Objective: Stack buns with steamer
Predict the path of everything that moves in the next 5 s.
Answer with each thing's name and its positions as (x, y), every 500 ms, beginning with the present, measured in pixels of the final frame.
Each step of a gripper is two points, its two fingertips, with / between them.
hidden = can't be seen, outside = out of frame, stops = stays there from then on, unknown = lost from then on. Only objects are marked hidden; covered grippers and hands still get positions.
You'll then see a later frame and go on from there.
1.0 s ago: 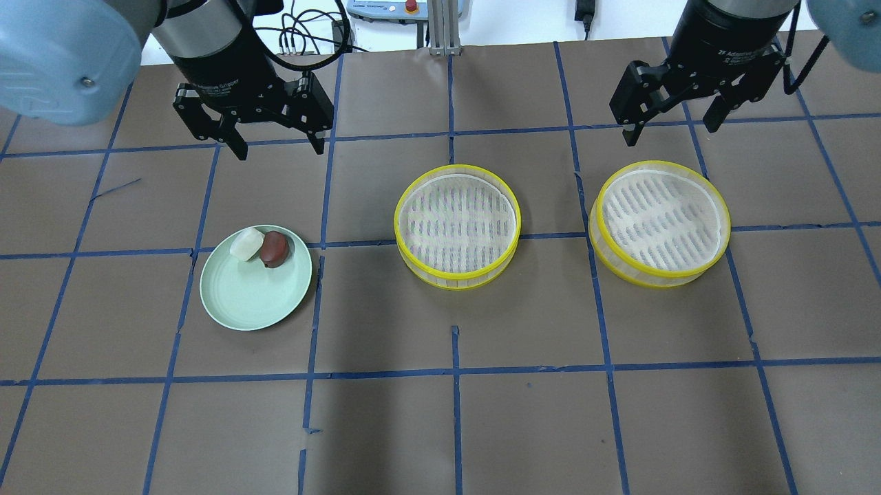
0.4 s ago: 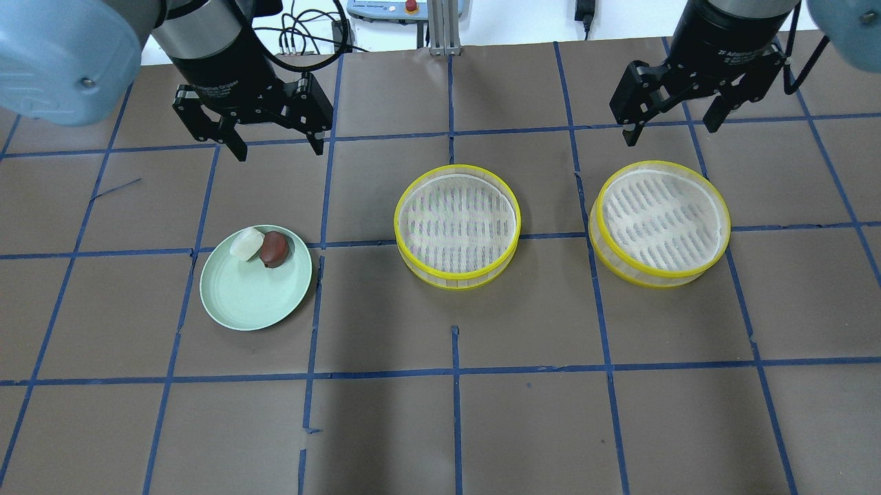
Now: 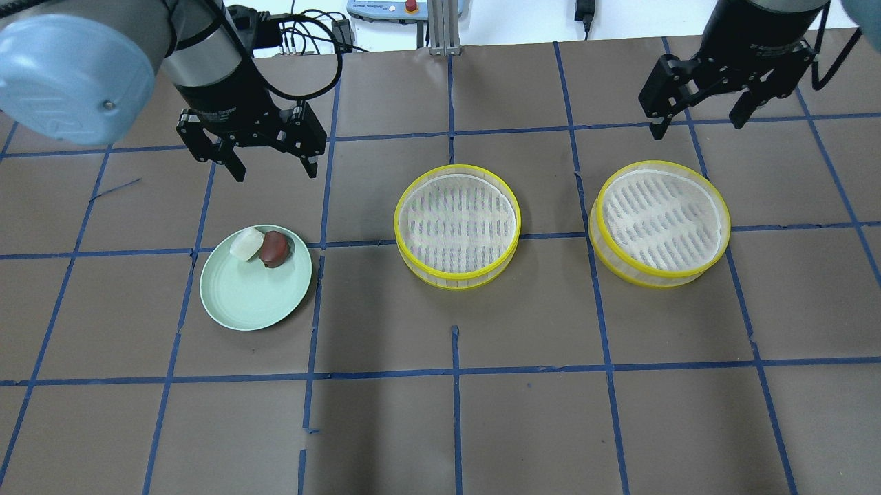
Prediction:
white bun: (246, 243) (246, 243) (246, 243) (244, 238) (243, 232) (241, 227) (295, 194) (405, 197) (460, 212) stops
yellow-rimmed steamer basket: (659, 223) (659, 223) (659, 223) (659, 223) (659, 223) (659, 223) (667, 218) (671, 206) (658, 190) (601, 172) (529, 166)
robot's left gripper: (245, 176)/(311, 172) (216, 192)/(264, 200) (212, 205)/(245, 224) (226, 227)/(251, 246) (242, 248)/(250, 255) (236, 232)/(237, 233) (289, 198)/(291, 198) (410, 201)/(414, 201) (419, 203)/(451, 200) (302, 196)/(351, 200) (241, 228)/(287, 240)
robot's right gripper: (656, 135)/(730, 125) (708, 152)/(772, 145) (734, 185)/(788, 176) (720, 214)/(769, 206) (707, 220)/(756, 216) (714, 221)/(735, 219) (727, 210)/(732, 210) (733, 201)/(738, 201) (721, 183)/(725, 183) (676, 167)/(681, 167) (581, 171)/(586, 172)

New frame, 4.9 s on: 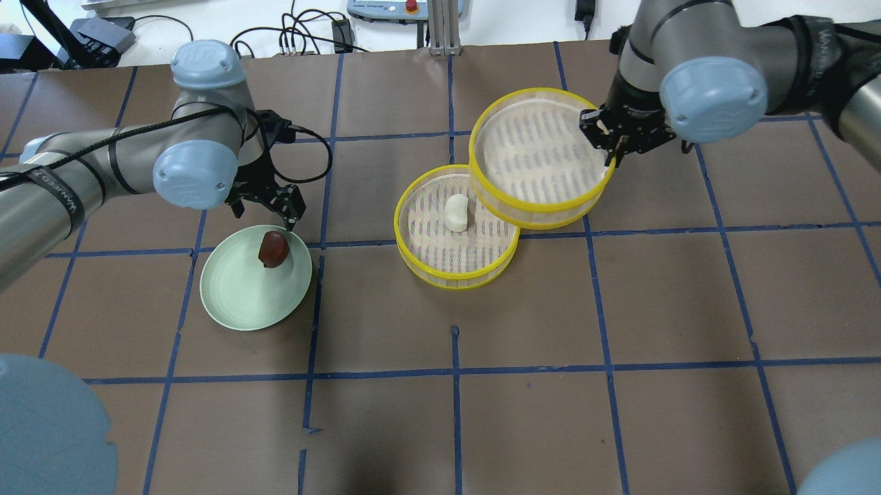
brown bun: (274, 249) (271, 250) (272, 246) (284, 218) (315, 197) (376, 188) (403, 176) (438, 193) (476, 211) (485, 209) (485, 210)
yellow-rimmed steamer basket: (541, 158) (498, 185) (465, 201) (458, 202) stops
robot's left gripper: (246, 215)/(292, 226) (250, 252)/(291, 263) (264, 249)/(279, 253) (272, 221)/(277, 221) (314, 200)/(319, 199) (391, 188)/(395, 187) (406, 184)/(429, 173) (387, 177)/(439, 152) (417, 180)/(470, 160) (359, 171)/(421, 156) (246, 179)/(315, 180)
robot's right gripper: (609, 162)/(615, 163) (541, 200)/(546, 201) (529, 207)/(534, 208) (521, 207)/(526, 208) (518, 213)/(522, 214) (516, 215)/(527, 218) (517, 189)/(569, 197) (584, 154)/(647, 161) (599, 142)/(666, 148) (618, 111)/(696, 115) (643, 127)/(726, 122)

